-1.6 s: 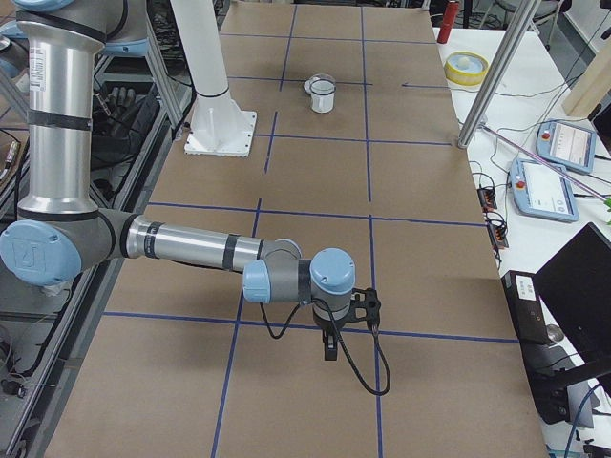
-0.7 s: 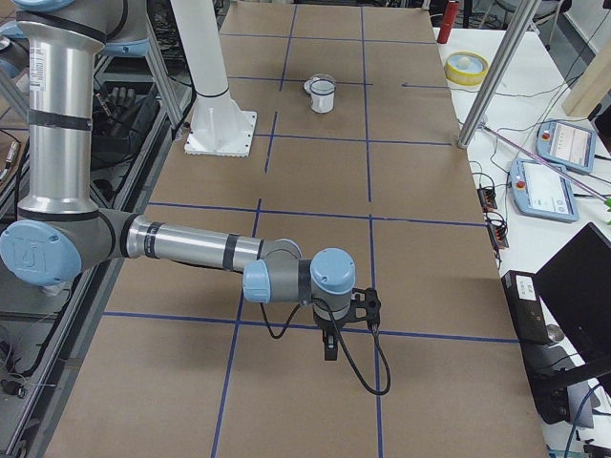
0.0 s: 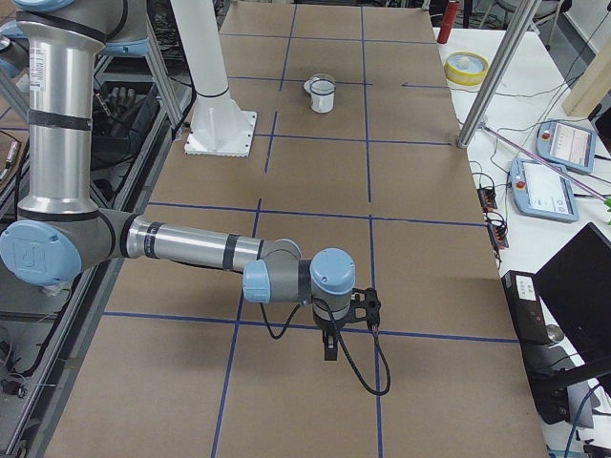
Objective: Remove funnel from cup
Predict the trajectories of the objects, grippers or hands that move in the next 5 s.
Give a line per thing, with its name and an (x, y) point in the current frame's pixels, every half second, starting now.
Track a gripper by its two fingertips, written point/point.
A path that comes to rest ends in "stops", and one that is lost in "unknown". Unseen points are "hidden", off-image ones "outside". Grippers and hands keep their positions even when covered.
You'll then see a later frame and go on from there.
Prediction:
clear glass funnel: (323, 85) (323, 85) (323, 85) (322, 85) (322, 85) (322, 83) (324, 69) (347, 68) (378, 73) (386, 83) (394, 93)
robot's left gripper: outside/(367, 2) (368, 21)/(361, 26) (342, 58)/(339, 65) (327, 80)/(326, 90) (321, 93)/(321, 103) (319, 97)/(319, 99) (321, 81)/(321, 81) (346, 65)/(347, 65) (386, 71)/(387, 71) (404, 83)/(405, 83) (402, 92)/(404, 91)

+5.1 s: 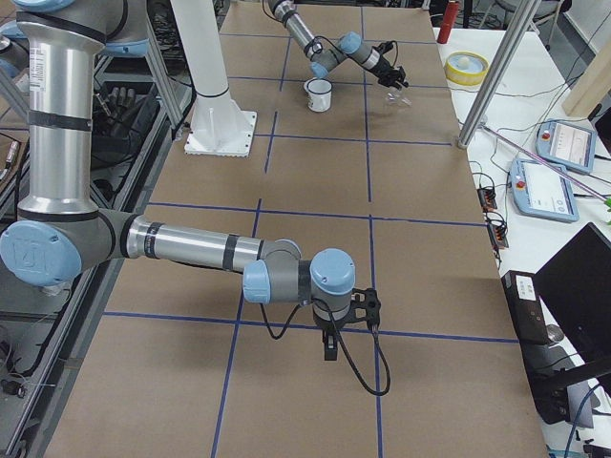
robot's left gripper: (401, 92)/(405, 90) (395, 84)/(405, 81) (369, 57)/(374, 60) (351, 32)/(348, 42) (335, 54)/(330, 65) (325, 71)/(319, 81) (320, 77)/(314, 86) (319, 80)/(315, 87) stops

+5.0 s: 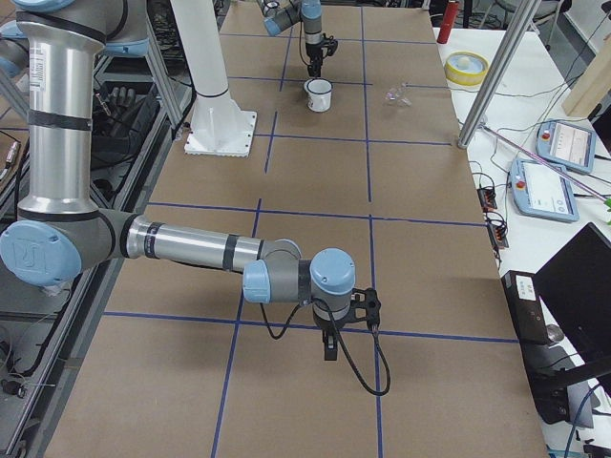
white lid with knob: (315, 85) (315, 85) (320, 67) (324, 59) (324, 68) (321, 77) (321, 83) stops
robot's left gripper: (318, 82)/(314, 87) (317, 83)/(314, 87) (318, 71)/(316, 74) (328, 50)/(326, 53) (324, 65)/(323, 68) (320, 76)/(319, 80) stops

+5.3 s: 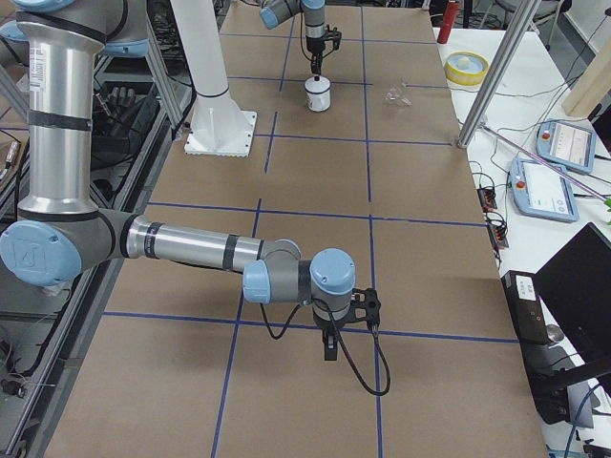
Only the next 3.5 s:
robot's left gripper: (318, 81)/(316, 85) (318, 80)/(317, 85) (323, 70)/(318, 80) (345, 34)/(335, 43) (345, 4)/(337, 12) outside/(331, 3) stops

